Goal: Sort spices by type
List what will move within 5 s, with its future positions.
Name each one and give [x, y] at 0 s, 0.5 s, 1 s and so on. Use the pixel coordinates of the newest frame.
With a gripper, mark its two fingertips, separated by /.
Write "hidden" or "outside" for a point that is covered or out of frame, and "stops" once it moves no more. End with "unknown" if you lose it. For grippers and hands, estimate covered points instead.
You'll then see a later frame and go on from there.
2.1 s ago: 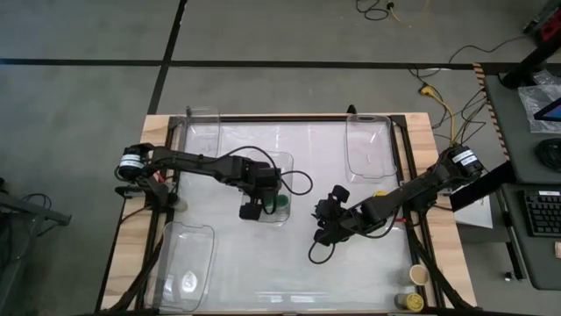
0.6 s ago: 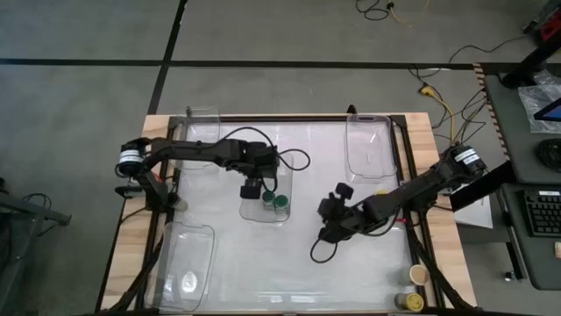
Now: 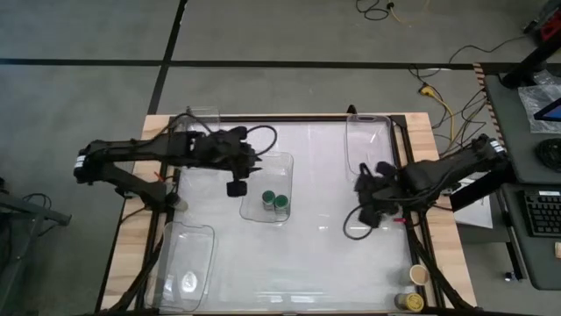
yellow-lidded spice jar: hidden [375, 199] [375, 199] [375, 199] [375, 199] [375, 199] [375, 199] [375, 199] [374, 199] [369, 177] [365, 159]
robot's left gripper: [261, 161]/[261, 167] [267, 180]/[266, 186] [263, 208]/[262, 214] [259, 208]/[259, 214] [257, 212]/[256, 218] [257, 216]/[256, 221] [257, 216]/[256, 221] [257, 216]/[256, 221] [257, 215]/[256, 221] [258, 215]/[257, 221] [261, 212]/[261, 218]
robot's right gripper: [362, 200]/[364, 193] [370, 197]/[383, 188] [373, 199]/[388, 196] [371, 197]/[389, 197] [369, 197]/[386, 201] [371, 196]/[388, 201] [371, 195]/[385, 199] [370, 194]/[384, 198] [369, 195]/[382, 197] [357, 190]/[366, 182] [367, 161]/[372, 148]

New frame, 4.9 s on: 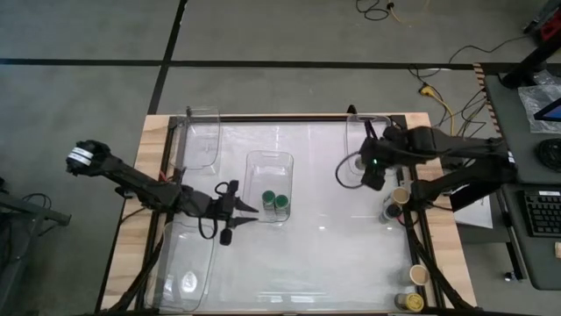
robot's left gripper: [259, 213]/[259, 219] [266, 214]/[265, 220] [260, 201]/[258, 207] [260, 183]/[259, 189] [262, 185]/[261, 191] [262, 185]/[262, 191] [263, 186]/[262, 192] [263, 186]/[262, 192] [262, 182]/[262, 188] [261, 163]/[263, 169] [263, 169]/[264, 175]
robot's right gripper: [366, 166]/[372, 153] [367, 156]/[370, 144] [362, 159]/[362, 148] [361, 164]/[361, 153] [358, 167]/[358, 156] [359, 165]/[359, 154] [360, 166]/[361, 153] [360, 165]/[360, 150] [356, 157]/[357, 137] [351, 185]/[350, 164] [359, 225]/[360, 203]

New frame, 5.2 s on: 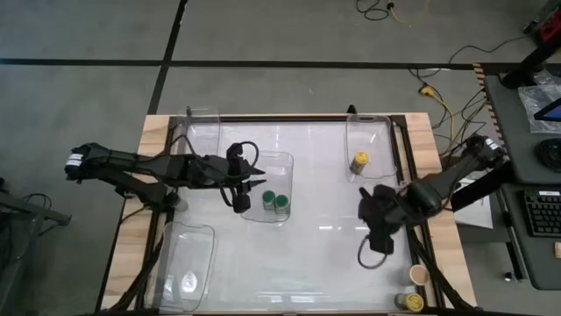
yellow-lidded spice jar: [408, 302] [408, 302] hidden [408, 302] [408, 302] [406, 299] [401, 293] hidden hidden hidden hidden
robot's left gripper: [266, 174]/[267, 180] [286, 174]/[287, 180] [292, 177]/[293, 183] [294, 177]/[295, 182] [294, 177]/[295, 183] [294, 178]/[295, 184] [296, 182]/[297, 187] [296, 183]/[297, 189] [288, 204]/[288, 211] [257, 252]/[256, 259] [246, 265]/[244, 272]
robot's right gripper: [367, 237]/[368, 215] [381, 288]/[377, 266] [401, 314]/[391, 292] outside/[406, 297] [426, 313]/[410, 291] [425, 314]/[411, 296] [418, 308]/[407, 293] [380, 261]/[382, 245] [360, 239]/[370, 228] [344, 247]/[355, 240] [338, 249]/[351, 244]

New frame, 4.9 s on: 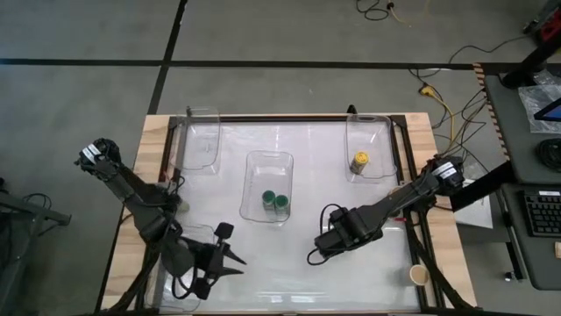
robot's left gripper: [246, 265]/[244, 272] [244, 269]/[242, 275] [241, 270]/[239, 277] [240, 264]/[239, 271] [242, 246]/[242, 253] [241, 241]/[242, 248] stops
robot's right gripper: [341, 247]/[353, 243] [333, 251]/[347, 246] [331, 251]/[348, 244] [332, 252]/[341, 233] [345, 258]/[334, 238] [345, 255]/[337, 234] [344, 255]/[335, 235] [342, 253]/[335, 235] [341, 252]/[335, 236] [340, 251]/[335, 237] [343, 245]/[338, 232]

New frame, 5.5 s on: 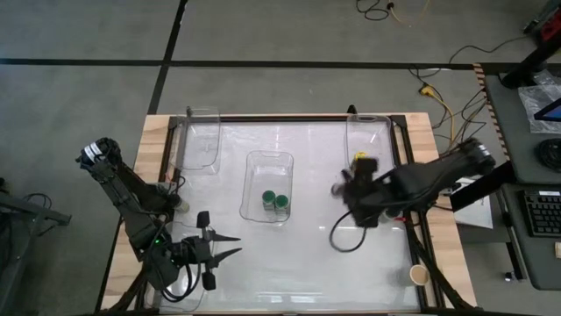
yellow-lidded spice jar: [344, 188] hidden hidden hidden hidden [373, 165] stops
robot's left gripper: [241, 241]/[242, 248] [242, 239]/[243, 245] [242, 238]/[243, 245] [249, 223]/[251, 229] [255, 199]/[258, 205] [259, 197]/[261, 203] stops
robot's right gripper: [350, 199]/[350, 184] [368, 163]/[374, 150] [383, 157]/[388, 144] [384, 167]/[386, 154] [380, 166]/[381, 154] [376, 168]/[376, 156] [375, 169]/[374, 157] [374, 169]/[373, 157] stops

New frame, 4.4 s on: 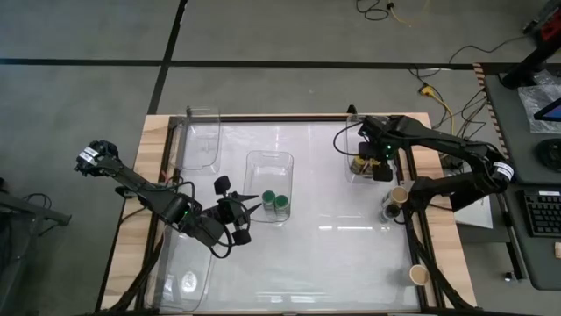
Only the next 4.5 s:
robot's right gripper: [374, 168]/[373, 155] [374, 168]/[373, 153] [374, 167]/[374, 150] [374, 166]/[374, 150] [374, 168]/[375, 151] [376, 167]/[377, 149] [373, 157]/[377, 138] [373, 194]/[373, 174] [394, 205]/[392, 185] [400, 206]/[397, 185]

